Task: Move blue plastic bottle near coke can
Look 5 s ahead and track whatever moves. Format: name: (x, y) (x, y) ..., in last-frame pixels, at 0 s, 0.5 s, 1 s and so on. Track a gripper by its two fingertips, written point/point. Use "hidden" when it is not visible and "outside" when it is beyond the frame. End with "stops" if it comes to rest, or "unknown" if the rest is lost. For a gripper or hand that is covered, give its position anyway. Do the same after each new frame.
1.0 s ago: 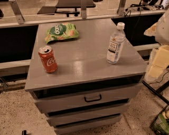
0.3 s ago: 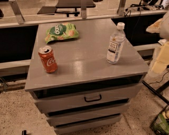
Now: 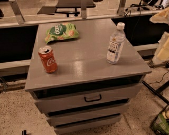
robot gripper: (151, 20)/(155, 62) (146, 11)/(148, 47) (144, 8)/(145, 42) (141, 8)/(141, 40) (134, 8)/(134, 38) (130, 13)/(130, 40) (127, 18)/(126, 43) (124, 20)/(122, 39) (121, 21)/(118, 38) (117, 24)/(114, 33) (115, 23)/(114, 29)

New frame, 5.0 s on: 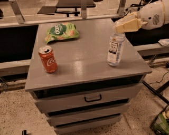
clear plastic tea bottle: (116, 45) (109, 38) (93, 32) (85, 32) (81, 32) (75, 34) (68, 39) (65, 41) (63, 43) (62, 45) (62, 45)
robot gripper: (115, 23)/(114, 29) (105, 15)/(104, 21) (87, 9)/(87, 15) (79, 9)/(78, 15) (75, 10)/(74, 16) (69, 12)/(68, 18) (62, 17)/(61, 23) (59, 20)/(58, 26) (57, 22)/(55, 28) (56, 22)/(54, 32) (57, 18)/(56, 36)

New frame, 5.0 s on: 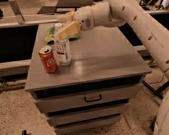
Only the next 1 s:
robot gripper: (57, 18)/(56, 36) (63, 11)/(64, 36) (68, 8)/(72, 36)

